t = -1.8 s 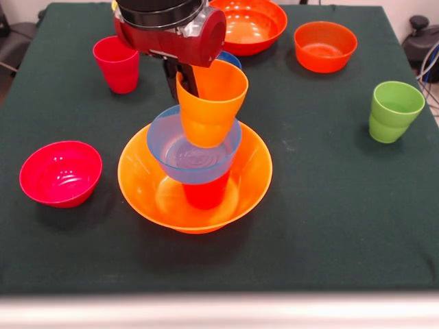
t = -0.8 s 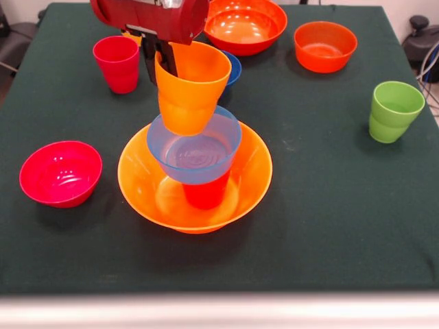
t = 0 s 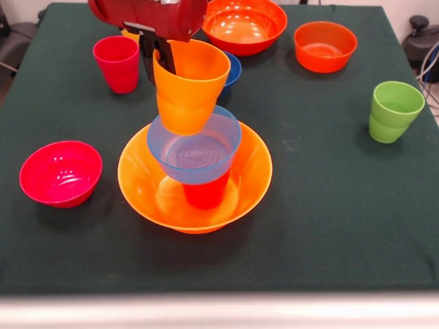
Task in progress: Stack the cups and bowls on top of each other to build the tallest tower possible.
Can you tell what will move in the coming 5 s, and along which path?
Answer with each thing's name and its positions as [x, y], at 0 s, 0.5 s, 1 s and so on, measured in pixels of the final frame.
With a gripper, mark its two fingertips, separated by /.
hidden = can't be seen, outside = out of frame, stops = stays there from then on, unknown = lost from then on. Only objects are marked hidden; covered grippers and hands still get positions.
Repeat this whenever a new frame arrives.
orange plastic cup: [190, 85] [179, 84] [174, 84] [182, 81] [201, 80] [214, 82] [217, 83] [215, 84] [214, 85] [211, 87] [210, 91]
gripper: [166, 86]/[166, 86] [156, 86]/[156, 86] [148, 86]/[148, 86] [159, 83]/[159, 83] [172, 82]/[172, 82] [192, 84]/[192, 84] [193, 85]/[193, 85] [192, 86]/[192, 86] [191, 87]/[191, 87] [186, 90]/[186, 90] [187, 92]/[187, 92]

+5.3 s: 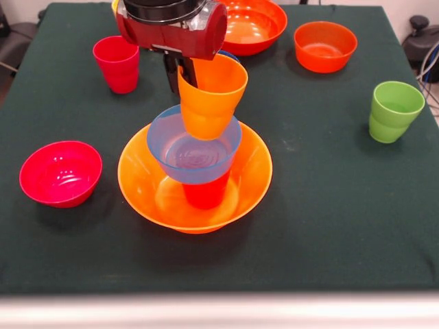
orange plastic cup: [211, 95] [210, 106] [209, 108] [209, 108] [207, 109] [206, 109] [205, 109] [204, 110] [203, 111] [200, 117] [202, 123]
gripper: [188, 96]/[188, 96] [188, 107]/[188, 107] [187, 110]/[187, 110] [186, 110]/[186, 110] [185, 110]/[185, 110] [184, 110]/[184, 110] [183, 111]/[183, 111] [182, 111]/[182, 111] [182, 112]/[182, 112] [177, 117]/[177, 117] [179, 123]/[179, 123]

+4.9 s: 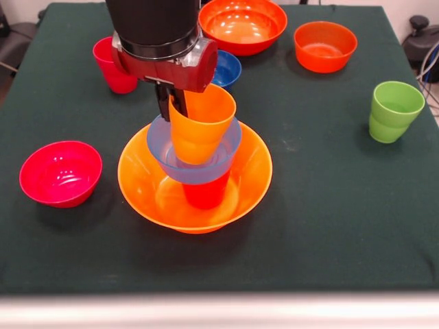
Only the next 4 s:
orange plastic cup: [201, 123] [206, 123] [215, 123] [199, 134] stops
gripper: [178, 123]/[178, 123] [183, 124]/[183, 124] [190, 124]/[190, 124] [208, 128]/[177, 120] [208, 128]/[177, 120] [206, 124]/[175, 117] [200, 99]/[166, 91] [211, 78]/[175, 70] [259, 74]/[220, 68]

